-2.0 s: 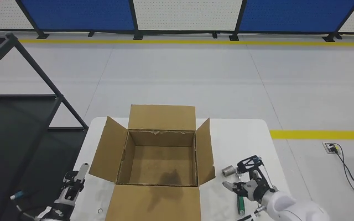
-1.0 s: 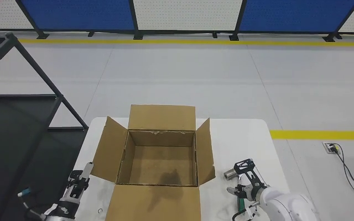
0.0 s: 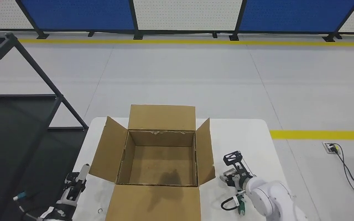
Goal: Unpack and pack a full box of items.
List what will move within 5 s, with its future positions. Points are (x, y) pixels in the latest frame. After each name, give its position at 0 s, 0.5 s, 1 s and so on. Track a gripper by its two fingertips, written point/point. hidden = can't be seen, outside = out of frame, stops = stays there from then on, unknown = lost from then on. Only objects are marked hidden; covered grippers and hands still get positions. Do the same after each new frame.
metal socket: (230, 174) (228, 173) (228, 175) (228, 177) (228, 180) (231, 183) (232, 185) (234, 183) hidden hidden hidden
left gripper: (87, 164)/(85, 169) (87, 164)/(84, 169) (87, 163)/(84, 168) (87, 162)/(85, 167) (89, 161)/(86, 166) (92, 160)/(90, 165) (93, 159)/(91, 164) stops
right gripper: (220, 177)/(235, 169) (222, 177)/(236, 169) (220, 177)/(237, 170) (219, 177)/(237, 171) (220, 180)/(239, 173) (222, 187)/(240, 176) (225, 185)/(237, 178) (226, 181)/(238, 176) (226, 165)/(241, 155) (223, 155)/(239, 141) (208, 153)/(224, 138)

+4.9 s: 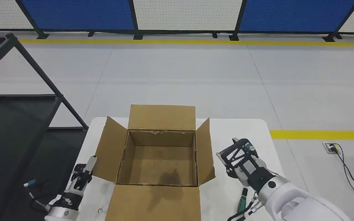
left gripper: (95, 156)/(92, 161) (88, 160)/(86, 165) (86, 162)/(83, 167) (87, 163)/(84, 168) (86, 165)/(83, 170) (86, 166)/(83, 171) (88, 167)/(85, 172) (91, 167)/(88, 172) (99, 167)/(96, 172) (110, 167)/(107, 172) (113, 166)/(110, 171)
right gripper: (217, 154)/(233, 139) (174, 149)/(187, 135) (154, 150)/(165, 138) (152, 154)/(162, 145) (156, 161)/(165, 153) (157, 164)/(167, 157) (156, 162)/(168, 155) (154, 160)/(169, 152) (163, 157)/(179, 145) (214, 157)/(226, 144) (236, 164)/(255, 163)

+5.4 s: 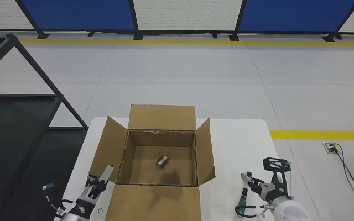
green-handled ratchet wrench: (245, 194) (245, 194) (245, 194) (245, 194) (245, 194) (244, 194) (246, 190) (254, 177) (245, 173) (245, 179) (245, 185)
left gripper: (111, 165)/(108, 170) (108, 167)/(106, 172) (107, 165)/(104, 170) (104, 164)/(101, 169) (101, 163)/(99, 168) (98, 163)/(96, 168) (97, 163)/(94, 168) stops
right gripper: (242, 174)/(251, 176) (239, 177)/(251, 179) (234, 189)/(249, 187) (236, 188)/(250, 188) (240, 188)/(249, 188) (241, 187)/(248, 187) (244, 184)/(250, 184) (250, 171)/(256, 169) (240, 166)/(246, 164) (240, 173)/(246, 171) (241, 179)/(247, 177)

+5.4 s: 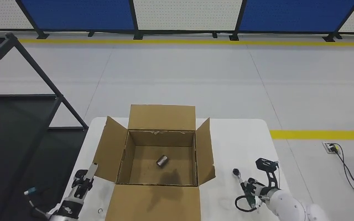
green-handled ratchet wrench: (245, 189) (240, 191) (240, 191) (240, 191) (239, 190) (240, 186) (243, 180) (246, 174) (243, 173) (222, 161) (185, 145)
left gripper: (95, 163)/(92, 168) (97, 164)/(94, 169) (95, 165)/(92, 170) (93, 165)/(91, 170) (89, 164)/(86, 169) (88, 163)/(85, 168) (90, 163)/(87, 168) (91, 163)/(88, 168) (89, 161)/(86, 166) (79, 159)/(77, 164) (64, 160)/(62, 165)
right gripper: (241, 184)/(247, 182) (243, 186)/(248, 183) (240, 186)/(248, 186) (237, 186)/(248, 188) (238, 186)/(246, 188) (239, 181)/(246, 183) (241, 174)/(248, 174) (244, 167)/(249, 165) (241, 166)/(247, 164) (219, 156)/(225, 153) (179, 141)/(185, 138)

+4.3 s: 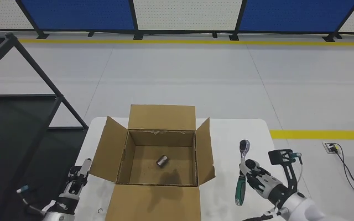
green-handled ratchet wrench: (242, 172) (192, 145) (173, 146) (169, 151) (174, 159) (175, 164) stops
left gripper: (89, 159)/(86, 164) (64, 159)/(63, 164) (63, 162)/(62, 167) (63, 163)/(61, 168) (63, 163)/(61, 168) (63, 163)/(61, 168) (65, 163)/(63, 168) (70, 164)/(68, 169) (77, 168)/(74, 172) (93, 169)/(88, 172) (117, 173)/(113, 175)
right gripper: (240, 166)/(246, 164) (188, 141)/(194, 138) (167, 140)/(173, 137) (162, 144)/(168, 141) (168, 154)/(174, 151) (170, 160)/(176, 157) (155, 152)/(172, 148) (154, 145)/(179, 139) (165, 139)/(192, 132) (194, 129)/(217, 133) (189, 139)/(197, 142)

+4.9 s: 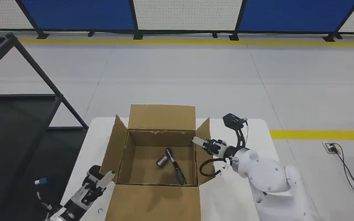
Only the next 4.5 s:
left gripper: (112, 172)/(108, 174) (137, 179)/(133, 180) (157, 185)/(152, 185) (153, 181)/(149, 183) (137, 174)/(134, 177) (104, 170)/(101, 174) (85, 173)/(82, 177) (77, 145)/(80, 148) (83, 140)/(86, 142) (88, 128)/(90, 130)
right gripper: (193, 139)/(202, 141) (174, 140)/(180, 142) (159, 141)/(163, 144) (155, 142)/(159, 145) (152, 143)/(155, 145) (141, 139)/(145, 142) (128, 135)/(132, 138) (127, 144)/(130, 146) stops

